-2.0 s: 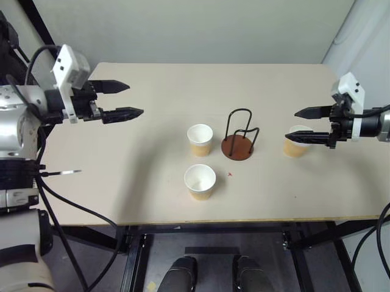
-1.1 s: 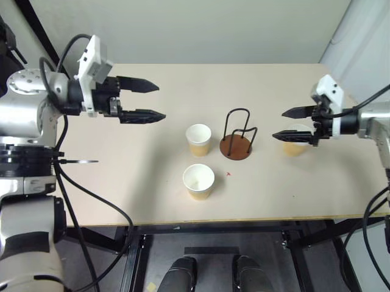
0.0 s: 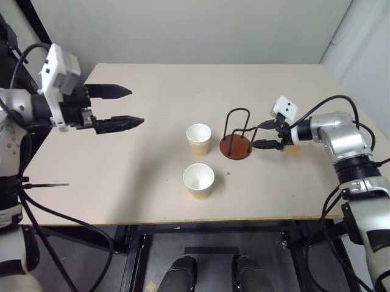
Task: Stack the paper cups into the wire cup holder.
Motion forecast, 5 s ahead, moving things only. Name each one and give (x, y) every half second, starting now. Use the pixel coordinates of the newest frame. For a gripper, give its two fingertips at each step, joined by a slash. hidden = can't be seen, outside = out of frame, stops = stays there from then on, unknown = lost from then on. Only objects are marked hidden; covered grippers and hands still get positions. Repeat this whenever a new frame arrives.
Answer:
wire cup holder with brown base: (238, 137) (236, 137) (235, 137) (235, 140) (235, 144) (243, 157) (250, 163) stops
paper cup: (297, 141) (297, 141) (294, 140) (294, 140) (294, 140) hidden (294, 140) (294, 140) (294, 140) (296, 137) (298, 133)
left gripper: (132, 92)/(145, 120) (132, 94)/(145, 121) (135, 95)/(147, 122) (139, 102)/(148, 129) (143, 110)/(149, 138) (153, 120)/(155, 148) (165, 123)/(163, 153) (164, 122)/(164, 150) (163, 119)/(163, 149) (161, 118)/(162, 148) (158, 118)/(159, 148)
right gripper: (257, 126)/(250, 144) (255, 132)/(255, 134) (260, 132)/(256, 140) (256, 135)/(253, 143) (252, 139)/(250, 144) (258, 152)/(258, 155) (268, 161)/(267, 163) (284, 162)/(280, 182) (310, 122)/(303, 147) (303, 129)/(299, 145) (300, 133)/(297, 140)

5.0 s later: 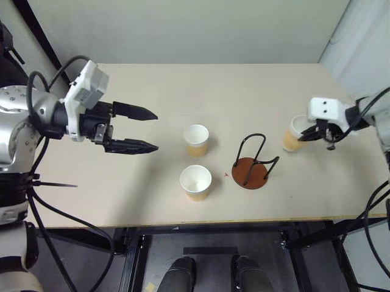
wire cup holder with brown base: (252, 164) (252, 164) (252, 164) (252, 164) (252, 164) (252, 164) (255, 162) (255, 162) (255, 162) (259, 163) (260, 163)
paper cup: (298, 133) (281, 144) (264, 155) (254, 161) (254, 161) (255, 161) (258, 159) (258, 159) (258, 159) (262, 159) (263, 160)
paper cup: (196, 140) (196, 140) (196, 140) (196, 140) (196, 140) (197, 140) (199, 139) (199, 139) (194, 133) (234, 108) (268, 114)
paper cup: (196, 182) (196, 182) (196, 182) (196, 182) (196, 182) (197, 182) (199, 180) (199, 180) (199, 180) (203, 179) (204, 180)
left gripper: (158, 118)/(159, 148) (158, 117)/(159, 146) (157, 116)/(159, 145) (157, 114)/(158, 144) (160, 111)/(163, 140) (177, 121)/(171, 150) (190, 126)/(182, 152) (196, 137)/(193, 150) (190, 133)/(190, 136) (226, 104)/(225, 108) (260, 108)/(259, 113)
right gripper: (300, 133)/(297, 140) (288, 137)/(288, 147) (275, 141)/(278, 154) (261, 133)/(271, 163) (231, 92)/(233, 131) (230, 96)/(229, 135) (240, 97)/(237, 134) (249, 102)/(244, 138) (280, 113)/(272, 140) (303, 125)/(294, 150) (319, 132)/(309, 159)

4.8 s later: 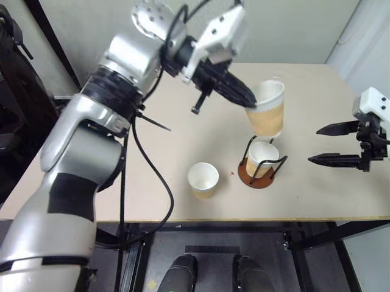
wire cup holder with brown base: (259, 163) (261, 164) stops
paper cup: (266, 109) (272, 121) (277, 132) (281, 137) (280, 142) (275, 151) (269, 159) stops
paper cup: (203, 179) (206, 180) (209, 182) (211, 183) (212, 184) (210, 184) (209, 185) (211, 185) (210, 185) (209, 182) (209, 176)
left gripper: (257, 102)/(256, 107) (264, 118)/(262, 123) (269, 130)/(267, 134) (272, 135)/(270, 140) (265, 134)/(259, 143) (243, 128)/(228, 148) (220, 121)/(197, 153) (208, 155)/(185, 181) (208, 173)/(186, 191) (203, 183)/(189, 192) (201, 180)/(194, 185)
right gripper: (316, 133)/(307, 159) (324, 132)/(311, 159) (326, 133)/(312, 160) (327, 135)/(312, 162) (324, 131)/(310, 160) (315, 122)/(302, 153) (307, 113)/(295, 146) (299, 115)/(289, 148) stops

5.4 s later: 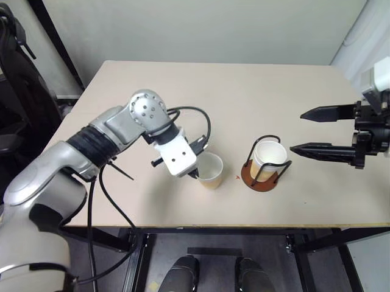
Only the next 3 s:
paper cup: (269, 159) (272, 162) (275, 163) stops
paper cup: (208, 170) (234, 130) (264, 126) (275, 129) (282, 134) (283, 138) (281, 152)
left gripper: (199, 176)/(197, 179) (225, 132)/(223, 137) (254, 127)/(252, 133) (266, 130)/(264, 136) (273, 134)/(270, 141) (274, 138)/(271, 144) (278, 139)/(269, 147)
right gripper: (300, 117)/(289, 148) (312, 122)/(302, 149) (325, 131)/(314, 158) (338, 129)/(324, 157) (350, 124)/(334, 153) (357, 123)/(338, 154) (355, 128)/(336, 158)

